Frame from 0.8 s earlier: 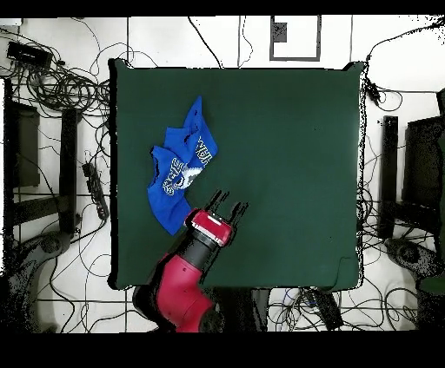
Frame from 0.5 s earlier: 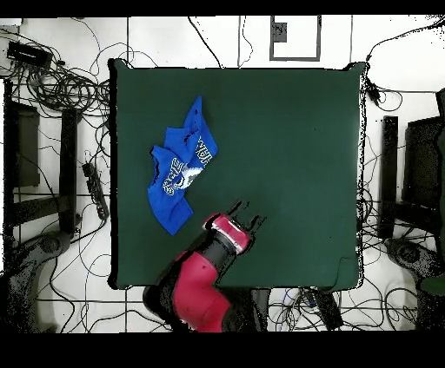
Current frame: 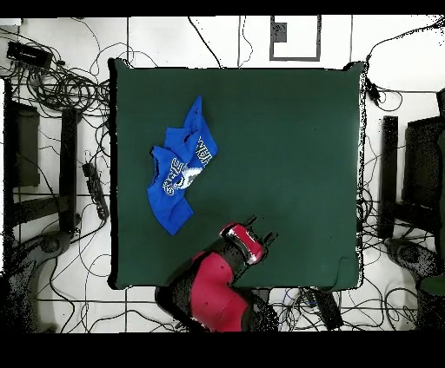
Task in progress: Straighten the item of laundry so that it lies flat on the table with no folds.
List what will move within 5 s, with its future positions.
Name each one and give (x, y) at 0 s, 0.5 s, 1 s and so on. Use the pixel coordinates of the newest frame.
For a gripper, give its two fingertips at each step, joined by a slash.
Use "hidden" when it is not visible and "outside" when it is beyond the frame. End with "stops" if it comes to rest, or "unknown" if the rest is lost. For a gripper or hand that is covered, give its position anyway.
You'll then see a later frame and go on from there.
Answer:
blue printed T-shirt: (180, 167) (180, 167) (180, 167) (180, 167) (180, 166) (180, 165) (178, 163) (175, 154) (173, 141) stops
gripper: (261, 219)/(272, 231) (244, 206)/(255, 216) (222, 187)/(233, 196) (203, 177)/(212, 187) (188, 176)/(198, 185) (182, 174)/(191, 183) (176, 168)/(186, 177) (169, 156)/(179, 164) (163, 139)/(175, 145) (159, 132)/(172, 138) (164, 149)/(172, 155)

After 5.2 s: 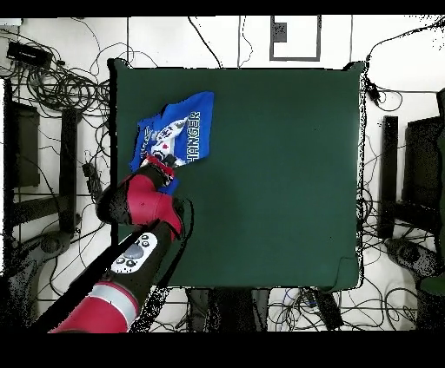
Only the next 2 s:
blue printed T-shirt: (170, 141) (173, 140) (176, 143) (186, 151) (194, 152)
gripper: (173, 156)/(173, 156) (181, 156)/(181, 156) (193, 162)/(193, 162) (212, 174)/(212, 174) (225, 173)/(225, 173)

